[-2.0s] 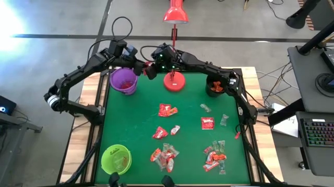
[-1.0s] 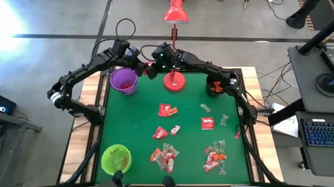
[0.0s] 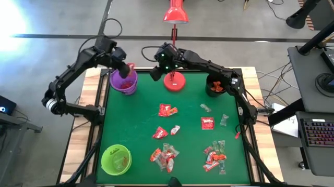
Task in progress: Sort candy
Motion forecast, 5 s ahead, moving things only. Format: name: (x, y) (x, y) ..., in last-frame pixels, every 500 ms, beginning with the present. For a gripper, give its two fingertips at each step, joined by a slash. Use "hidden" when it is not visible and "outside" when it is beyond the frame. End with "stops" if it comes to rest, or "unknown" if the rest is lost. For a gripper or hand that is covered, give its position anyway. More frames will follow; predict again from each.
red candy packet: (129, 69) (122, 76) (126, 84) stops
orange wrapped candy: (173, 111) (173, 111) (173, 111) (173, 111) (173, 111) (173, 111) (173, 111) (172, 110) (174, 106) (186, 95) (198, 92)
robot's left gripper: (128, 68)/(128, 68) (120, 73)/(122, 75) (119, 73)/(121, 76) (120, 71)/(122, 74) (118, 71)/(121, 74) (119, 71)/(121, 74) (119, 70)/(121, 74) stops
robot's right gripper: (153, 73)/(156, 71) (173, 83)/(176, 81) (180, 95)/(181, 92) (174, 106)/(174, 103) (172, 108)/(171, 105) (172, 112)/(172, 109) (172, 112)/(172, 110) (173, 110)/(173, 110) (174, 109)/(174, 109) (190, 92)/(190, 92) (210, 79)/(210, 79)

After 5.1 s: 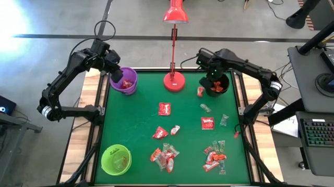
robot's right gripper: (212, 78)/(212, 78) (201, 82)/(201, 82) (194, 93)/(197, 91) (194, 95)/(198, 91) (195, 95)/(199, 91) (195, 97)/(198, 93) (197, 93)/(200, 89) (195, 95)/(196, 91) (197, 96)/(198, 91) (200, 96)/(201, 91) (199, 94)/(200, 93)

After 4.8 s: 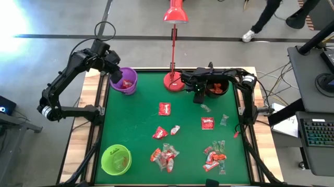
robot's right gripper: (200, 95)/(201, 93) (197, 92)/(197, 92) (198, 82)/(198, 82) (206, 78)/(206, 78) (217, 84)/(218, 83) (217, 82)/(221, 79) (217, 89)/(220, 87) (221, 98)/(225, 97) (220, 109)/(224, 108) (223, 116)/(229, 115) (221, 120)/(227, 119)

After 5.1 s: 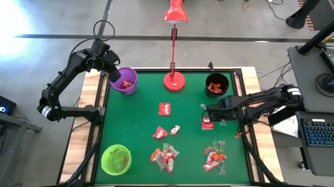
clear wrapped candy: (224, 120) (224, 121) (222, 120) (219, 119) hidden (172, 99) (159, 96) (152, 96) stops
robot's left gripper: (114, 66)/(117, 70) (114, 66)/(117, 70) (114, 66)/(117, 70) (117, 68)/(120, 72) (130, 77)/(131, 81) (141, 80)/(139, 85) (147, 84)/(144, 90) (151, 92)/(146, 96) (153, 91)/(149, 95) (152, 93)/(151, 94) (152, 93)/(152, 93)
robot's right gripper: (222, 120)/(227, 120) (220, 122)/(226, 122) (225, 123)/(225, 123) (208, 120)/(209, 120) (192, 108)/(192, 108) (169, 103)/(169, 102) (155, 99)/(155, 99) (151, 97)/(151, 97) stops

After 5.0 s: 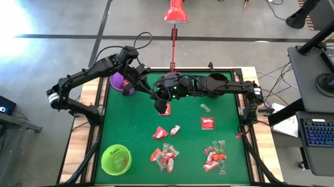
clear wrapped candy: (150, 95) (142, 103) (123, 118) (114, 128) (112, 134) (109, 151) (110, 157) (114, 157) (117, 157) stops
robot's left gripper: (152, 93)/(152, 93) (142, 101)/(142, 101) (124, 116)/(124, 116) (117, 122)/(117, 122) (113, 132)/(113, 132) (111, 148)/(110, 148) (112, 155)/(112, 155) (112, 154)/(111, 156) (112, 151)/(111, 154) (121, 127)/(121, 130) (120, 104)/(120, 108)
robot's right gripper: (151, 98)/(151, 96) (157, 100)/(159, 94) (160, 96)/(163, 91) (165, 96)/(166, 91) (170, 96)/(171, 92) (171, 92)/(173, 88) (173, 92)/(175, 89) (174, 95)/(176, 91) (174, 98)/(175, 94) (173, 102)/(174, 97) (177, 112)/(176, 106)

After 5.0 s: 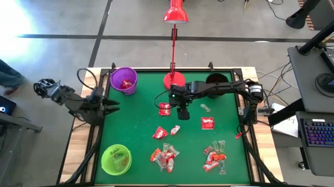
red and white wrapped candy: (175, 130) (175, 130) (175, 130) (175, 130) (175, 130) (172, 128) (171, 118) (174, 101) (185, 82) (197, 65) (198, 64)
robot's left gripper: (120, 104)/(120, 108) (111, 90)/(112, 95) (110, 89)/(111, 93) (111, 89)/(112, 94) (110, 90)/(111, 94) (110, 90)/(111, 94) (110, 90)/(111, 94) (103, 75)/(106, 79) (94, 66)/(99, 69) (86, 60)/(90, 63) (81, 59)/(85, 60)
robot's right gripper: (177, 112)/(176, 106) (179, 127)/(176, 122) (178, 128)/(174, 123) (178, 130)/(175, 125) (178, 131)/(175, 126) (174, 130)/(172, 127) (173, 120)/(173, 120) (179, 103)/(179, 103) (186, 86)/(186, 86) (198, 72)/(198, 72) (202, 74)/(202, 74)

